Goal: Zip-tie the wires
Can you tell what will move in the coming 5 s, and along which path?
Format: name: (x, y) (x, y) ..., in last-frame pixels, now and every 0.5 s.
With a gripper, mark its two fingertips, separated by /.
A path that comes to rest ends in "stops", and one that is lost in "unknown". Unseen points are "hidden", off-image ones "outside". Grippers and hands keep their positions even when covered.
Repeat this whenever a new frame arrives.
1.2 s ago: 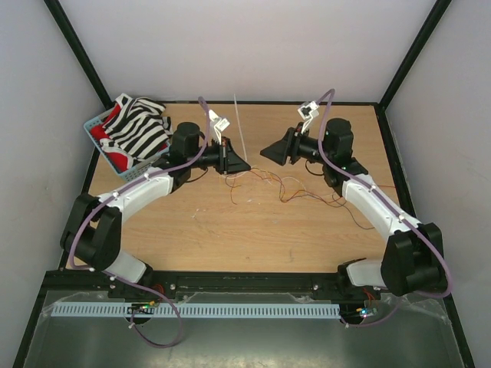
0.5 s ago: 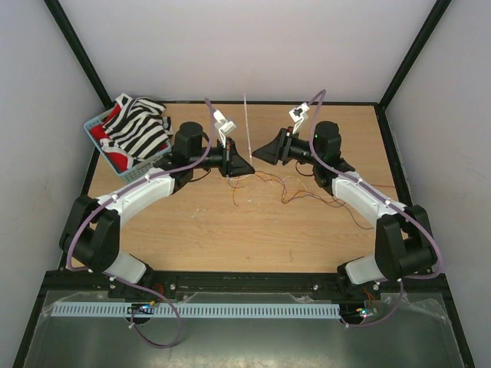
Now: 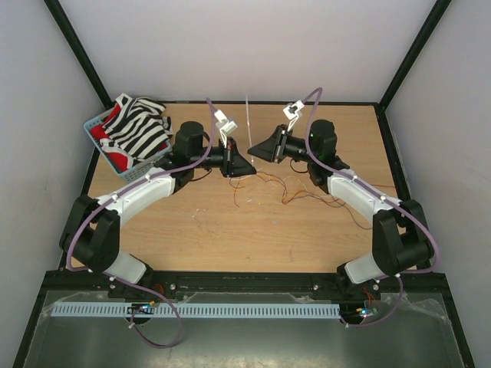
white zip tie: (249, 133) (248, 133) (247, 133) (249, 131) (251, 128) (251, 126) (251, 122) (252, 124) (242, 137) (223, 161) (230, 171)
bundle of thin colored wires: (296, 192) (296, 191) (296, 190) (297, 189) (297, 189) (297, 187) (297, 186) (297, 187) (293, 192) (289, 199) (291, 201)
robot's left gripper: (256, 170)/(257, 171) (256, 168)/(257, 170) (253, 162)/(256, 165) (258, 161)/(260, 163) (260, 160)/(262, 163) (261, 161)/(262, 162) (262, 159)/(262, 160) (260, 160)/(260, 161) (251, 171)/(252, 171) (233, 189)/(234, 189) (251, 190)/(251, 190)
robot's right gripper: (248, 151)/(250, 150) (248, 150)/(248, 150) (248, 150)/(248, 150) (249, 148)/(249, 148) (251, 147)/(251, 147) (251, 145)/(251, 145) (251, 141)/(251, 141) (250, 140)/(250, 140) (253, 134)/(258, 133) (271, 139)/(279, 137) (285, 150)/(295, 148)

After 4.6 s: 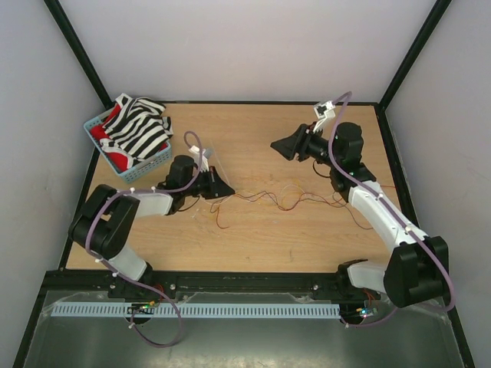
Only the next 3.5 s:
white zip tie: (221, 167) (233, 173) (243, 177) stops
robot's left gripper: (233, 191)/(234, 191) (255, 192)/(256, 192) (247, 188)/(254, 189) (203, 165)/(224, 168) (138, 162)/(164, 155) (136, 168)/(162, 163) (141, 160)/(168, 161) (143, 176)/(168, 176)
robot's right gripper: (272, 144)/(281, 141) (287, 149)/(298, 147) (292, 153)/(307, 151) (303, 158)/(322, 160) (319, 175)/(342, 178) (315, 180)/(339, 180) (317, 175)/(342, 176) (317, 175)/(342, 176)

